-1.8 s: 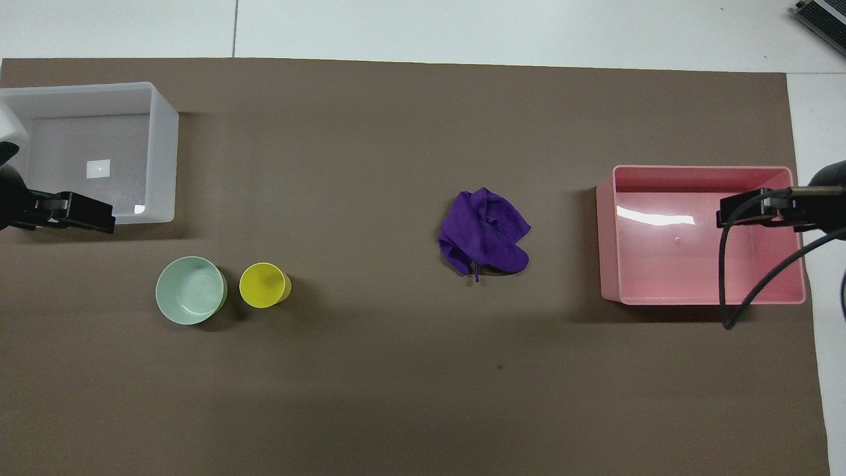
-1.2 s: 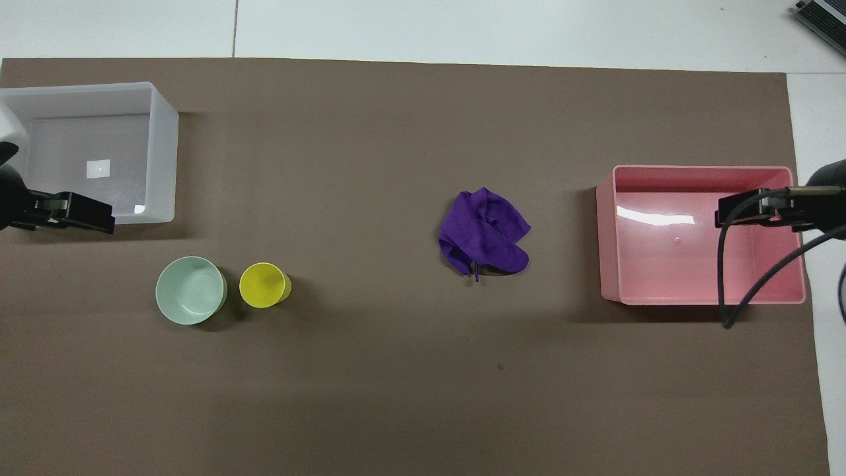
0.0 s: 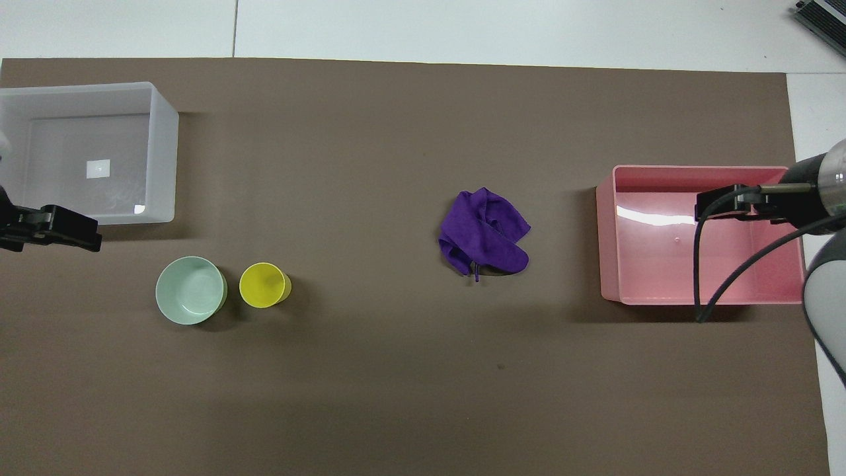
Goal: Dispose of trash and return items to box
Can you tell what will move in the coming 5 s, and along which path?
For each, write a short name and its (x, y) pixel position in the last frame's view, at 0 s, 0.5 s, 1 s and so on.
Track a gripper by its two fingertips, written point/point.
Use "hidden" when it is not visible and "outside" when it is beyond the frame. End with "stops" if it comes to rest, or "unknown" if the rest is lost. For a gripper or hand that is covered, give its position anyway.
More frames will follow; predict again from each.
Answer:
mint green bowl: (190, 290) (190, 290) (190, 290) (190, 290) (187, 289) (116, 250) (34, 175) (58, 148) (95, 151) stops
purple cloth: (484, 233) (484, 233) (484, 233) (484, 233) (483, 232) (485, 226) (509, 210) (625, 201) (709, 218) (685, 227) (679, 231)
robot's left gripper: (89, 244)/(16, 244) (107, 279)/(48, 290) (158, 289)/(111, 303) (184, 293)/(149, 302) (168, 300)/(167, 300) (77, 264)/(75, 265) outside (30, 163)/(29, 163) (71, 161)/(52, 169) (62, 137)/(14, 156) (135, 189)/(78, 202)
robot's right gripper: (771, 215)/(700, 212) (712, 202)/(645, 202) (555, 179)/(502, 183) (491, 195)/(447, 204) (485, 209)/(458, 214) (472, 206)/(470, 206) (505, 188)/(503, 188) (641, 164)/(638, 164) (728, 193)/(726, 192) (703, 210)/(701, 210) (702, 208)/(679, 206)

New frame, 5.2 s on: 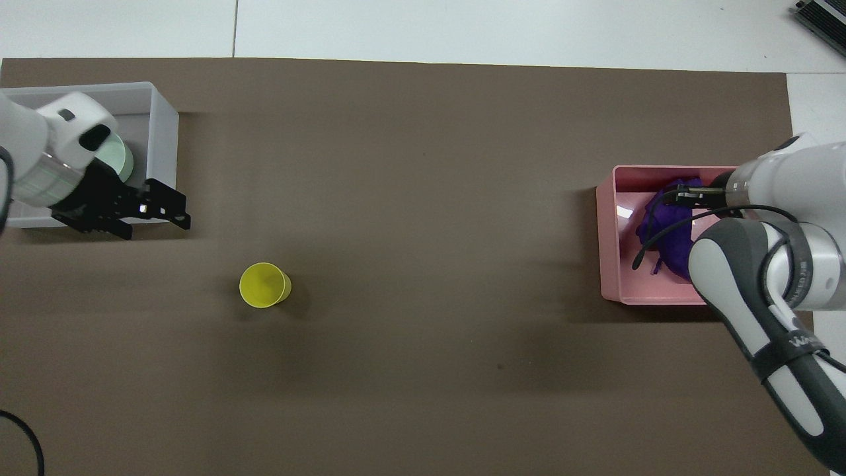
yellow cup: (264, 284) (264, 284) (246, 273) (212, 252) (66, 182) (74, 153) (85, 158) stops
robot's left gripper: (184, 223)/(130, 233) (255, 288)/(207, 292) (252, 290)/(240, 291) (198, 260)/(195, 261) (34, 193)/(31, 194) (54, 160)/(51, 162) (69, 170)/(66, 171) (81, 157)/(43, 170) (50, 155)/outside (80, 183)/(7, 195) (128, 214)/(59, 222)
robot's right gripper: (706, 203)/(668, 199) (724, 197)/(663, 188) (791, 219)/(718, 206) (810, 228)/(735, 219) (825, 241)/(749, 232) (821, 239)/(745, 232) (814, 235)/(740, 228) stops

